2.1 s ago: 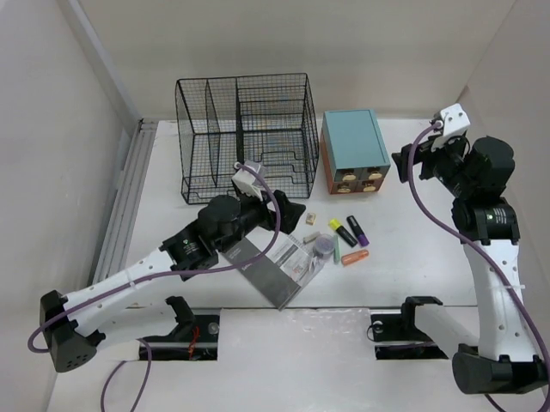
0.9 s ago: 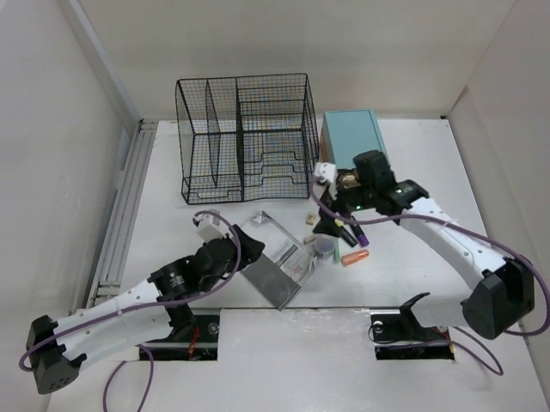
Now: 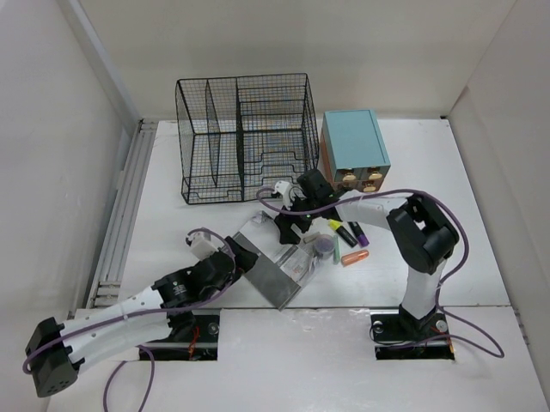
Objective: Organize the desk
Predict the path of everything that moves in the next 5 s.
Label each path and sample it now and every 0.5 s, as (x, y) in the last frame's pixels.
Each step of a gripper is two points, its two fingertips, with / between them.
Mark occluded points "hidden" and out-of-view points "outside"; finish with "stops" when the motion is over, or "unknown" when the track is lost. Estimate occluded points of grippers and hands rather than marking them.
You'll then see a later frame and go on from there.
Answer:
gray and white booklet: (274, 259) (278, 258) (279, 258) (281, 259) (286, 260) (269, 246) (217, 180) (198, 98) (209, 96) (226, 95) (230, 117)
robot's left gripper: (235, 270)/(256, 255) (247, 273)/(259, 265) (249, 274)/(269, 262) (240, 279)/(262, 265) (254, 269)/(265, 264) (259, 258)/(261, 258) (212, 181)/(215, 180) (185, 118)/(189, 117) (202, 105)/(206, 104) (218, 102)/(222, 102) (222, 118)/(226, 118)
robot's right gripper: (280, 242)/(289, 223) (276, 242)/(282, 228) (279, 233)/(279, 231) (281, 233)/(281, 231) (286, 238)/(286, 237) (292, 240)/(288, 226) (316, 179)/(333, 151) (333, 172)/(353, 147) stops

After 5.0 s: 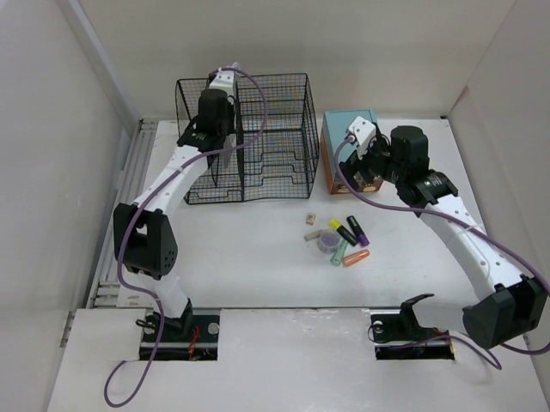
gray and white booklet: (230, 117) (229, 118) (226, 117) (224, 124) (225, 136) stops
robot's left gripper: (223, 117)/(226, 117) (222, 120)/(226, 120) (222, 120)/(225, 119) (221, 136)/(225, 135) (210, 145)/(234, 143) (201, 122)/(226, 118) (211, 138)/(223, 137) (251, 199)/(272, 201) stops
robot's right gripper: (336, 172)/(356, 147) (337, 171)/(357, 147) (338, 171)/(358, 147) (337, 172)/(357, 147) (337, 173)/(356, 148) (336, 174)/(355, 148) (374, 154)/(374, 154) (345, 201)/(360, 196) (336, 187)/(352, 188) (338, 178)/(350, 180) (341, 176)/(350, 179)

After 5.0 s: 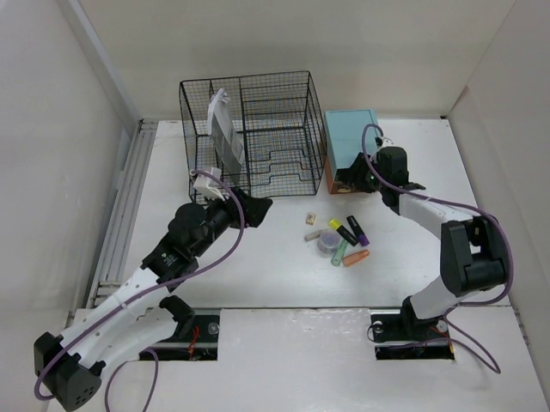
clear drawer with gold knob: (347, 168) (348, 174) (351, 186) stops
robot's right gripper: (341, 176)/(351, 179) (343, 188)/(353, 190) (347, 202)/(357, 203) (338, 209)/(358, 204) (314, 229)/(324, 210) (317, 245)/(327, 222) (326, 245)/(334, 229) (319, 235)/(323, 217) (335, 189)/(347, 172) (343, 184)/(356, 170) (347, 186)/(360, 171)

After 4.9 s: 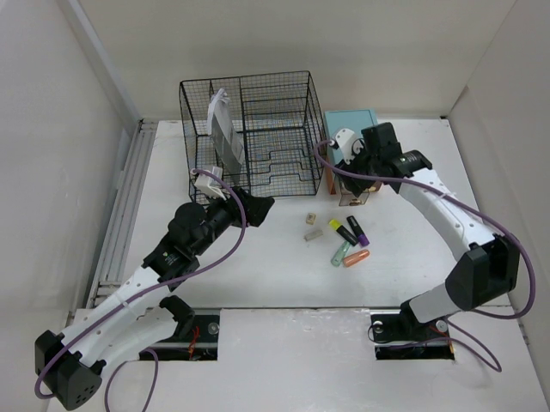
clear drawer with gold knob: (352, 189) (352, 189) (352, 189) (352, 189) (352, 189) hidden (347, 168) stops
clear drawer with gold knob: hidden hidden hidden hidden (373, 167) hidden (373, 167) (373, 167) (373, 167) (373, 168) (378, 182)
robot's right gripper: (347, 186)/(360, 172) (346, 188)/(359, 173) (343, 188)/(359, 169) (347, 198)/(347, 198) (354, 205)/(354, 205) (355, 186)/(355, 186) (367, 165)/(389, 152) (373, 186)/(388, 190) (368, 174)/(379, 181) (369, 173)/(375, 178) (372, 193)/(379, 196)

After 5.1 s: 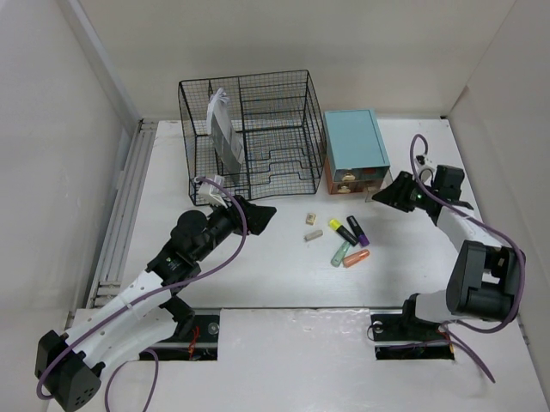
gray oblong eraser: (313, 235) (313, 235) (313, 235) (313, 235) (313, 235) hidden hidden (364, 163) (372, 172) (374, 177) (374, 187)
robot's left gripper: (256, 204)/(274, 207) (255, 204)/(274, 207) (279, 219)/(294, 221) (295, 227)/(307, 232) (303, 230)/(313, 237) (310, 234)/(314, 237) (334, 207)/(337, 210) (362, 171)/(365, 173) (367, 173)/(370, 175) (370, 180)/(372, 181) (370, 176)/(379, 183)
robot's right gripper: (373, 198)/(380, 201) (367, 210)/(381, 214) (357, 211)/(358, 210) (365, 180)/(367, 176) (363, 181)/(364, 176) (365, 183)/(366, 178) (388, 176)/(390, 171) (396, 168)/(400, 163) stops

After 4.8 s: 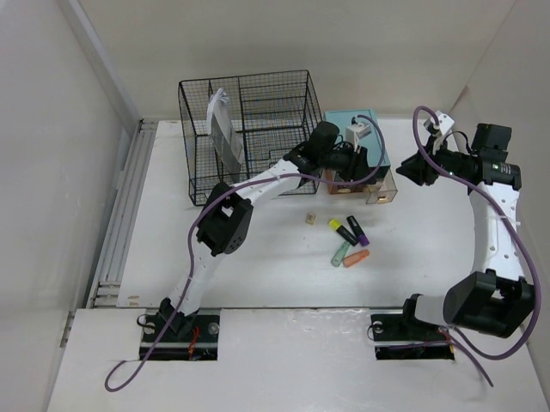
robot's left gripper: (372, 178)/(376, 181) (368, 180)/(369, 181) (311, 177)/(331, 188) (246, 213)/(270, 215) (235, 218)/(259, 217) (235, 220)/(258, 220) (235, 221)/(259, 220) (233, 220)/(256, 219) (233, 219)/(256, 219) (236, 220)/(259, 220) (242, 219)/(265, 220)
robot's right gripper: (397, 169)/(401, 163) (397, 169)/(401, 164) (345, 212)/(350, 186) (320, 221)/(319, 202) (313, 223)/(311, 210) (313, 224)/(309, 213) (313, 224)/(308, 211) (312, 225)/(309, 216) (314, 231)/(311, 222) (324, 208)/(323, 198) (367, 183)/(372, 173)

